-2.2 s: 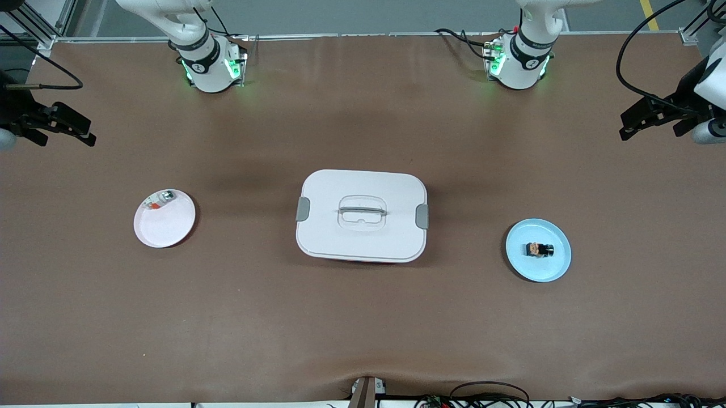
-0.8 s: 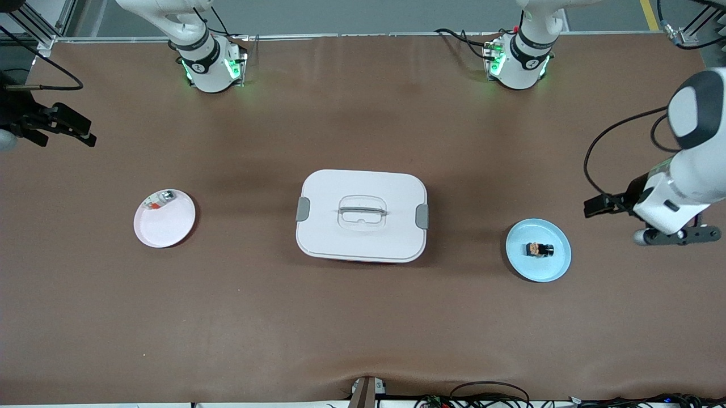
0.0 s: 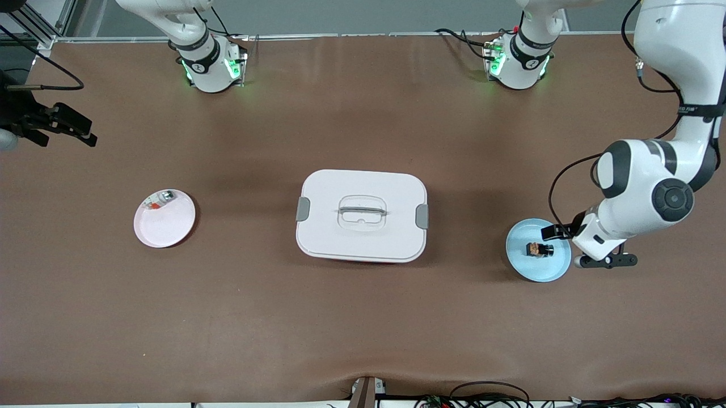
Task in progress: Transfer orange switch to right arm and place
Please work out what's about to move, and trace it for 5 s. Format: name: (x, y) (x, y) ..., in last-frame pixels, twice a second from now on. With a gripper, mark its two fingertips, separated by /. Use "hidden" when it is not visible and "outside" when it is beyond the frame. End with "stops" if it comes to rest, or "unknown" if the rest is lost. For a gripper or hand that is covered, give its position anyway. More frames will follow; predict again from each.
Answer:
orange and black switch: (540, 249) (540, 249) (540, 249) (540, 249) (539, 249) (538, 249) (541, 248) (543, 243) (535, 235) (489, 225) (431, 210)
robot's left gripper: (545, 238)/(578, 236) (537, 251)/(568, 251) (535, 251)/(566, 251) (530, 251)/(560, 252) (526, 250)/(556, 253) (527, 250)/(550, 253) (531, 253)/(554, 256) (539, 246)/(564, 248) (527, 239)/(551, 238) (483, 233)/(505, 225) (411, 214)/(430, 198)
robot's right gripper: (49, 142)/(93, 142) (49, 142)/(93, 142) (49, 142)/(93, 142) (49, 142)/(93, 142) (49, 142)/(93, 142) (49, 142)/(93, 142) (50, 143)/(95, 143) (51, 143)/(96, 143) (78, 137)/(125, 132) (140, 125)/(186, 113) (225, 123)/(267, 113)

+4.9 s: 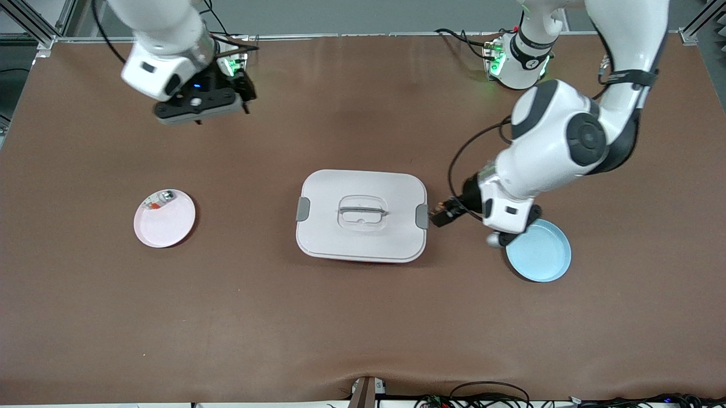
orange and black switch: (442, 213) (402, 203) (361, 193) (335, 186) (331, 183) (330, 181) (329, 180) (329, 180) (328, 179) (330, 175) (298, 158)
robot's left gripper: (434, 220)/(453, 205) (366, 208)/(382, 188) (338, 200)/(351, 176) (331, 194)/(341, 169) (326, 190)/(336, 164) (325, 188)/(335, 162) (325, 188)/(334, 162) (325, 188)/(334, 162) (323, 192)/(337, 157) (342, 202)/(356, 169) (400, 224)/(418, 194)
robot's right gripper: (201, 120)/(245, 110) (270, 129)/(308, 122) (304, 150)/(335, 146) (312, 161)/(336, 158) (315, 175)/(339, 174) (320, 174)/(344, 172) (332, 176)/(344, 175) (334, 176)/(343, 175) (334, 176)/(343, 176) (337, 170)/(346, 169) (301, 151)/(312, 148)

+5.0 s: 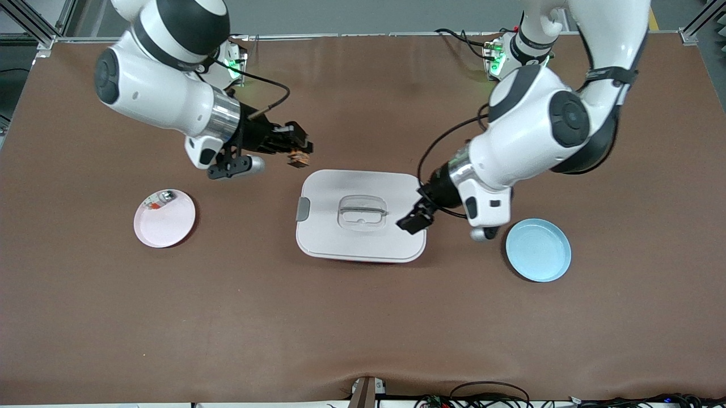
orange and black switch: (298, 158) (231, 159) (161, 181) (150, 201) (153, 215) (162, 218) (169, 216) stops
robot's left gripper: (400, 224)/(418, 194) (454, 232)/(481, 209) (509, 231)/(543, 213) (543, 220)/(582, 205) (573, 207)/(617, 196) (601, 186)/(651, 181) (605, 165)/(655, 162) (608, 154)/(659, 152) (605, 152)/(655, 151) stops
robot's right gripper: (301, 151)/(312, 148) (226, 155)/(238, 147) (147, 183)/(156, 171) (143, 213)/(148, 201) (142, 224)/(146, 213) (159, 227)/(162, 217) (166, 221)/(170, 212) (168, 220)/(171, 211) (166, 224)/(172, 206) (162, 231)/(171, 204) (148, 235)/(160, 206)

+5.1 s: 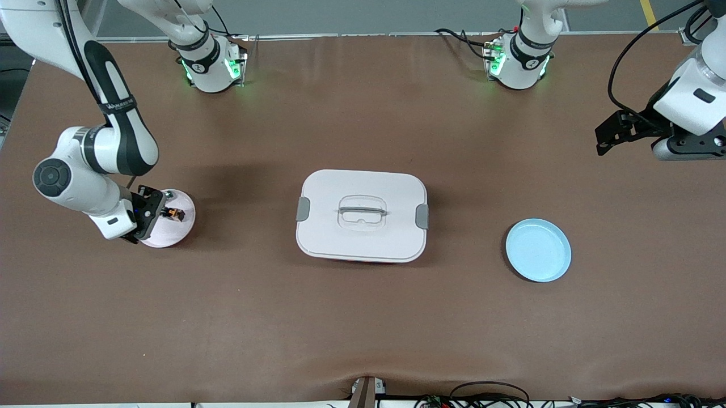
robot's right gripper: (145, 234)/(159, 206) (137, 221)/(168, 208) (135, 214)/(168, 212) (131, 203)/(165, 201) (107, 186)/(144, 186) (68, 155)/(111, 154) (72, 138)/(116, 135) (60, 120)/(110, 115) (91, 78)/(143, 72) (41, 14)/(98, 13) (17, 13)/(73, 16)

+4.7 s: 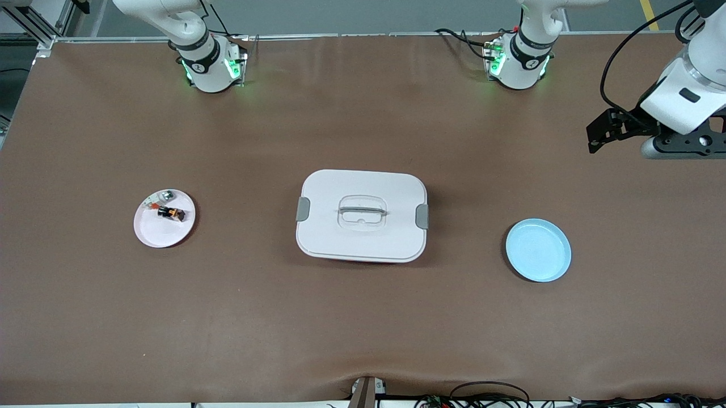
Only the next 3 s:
robot's right gripper: (30, 9)/(87, 9) (16, 13)/(72, 16) (24, 58)/(78, 58) (37, 129)/(87, 129) (18, 141)/(66, 144) (22, 143)/(68, 146) (31, 145)/(77, 146)

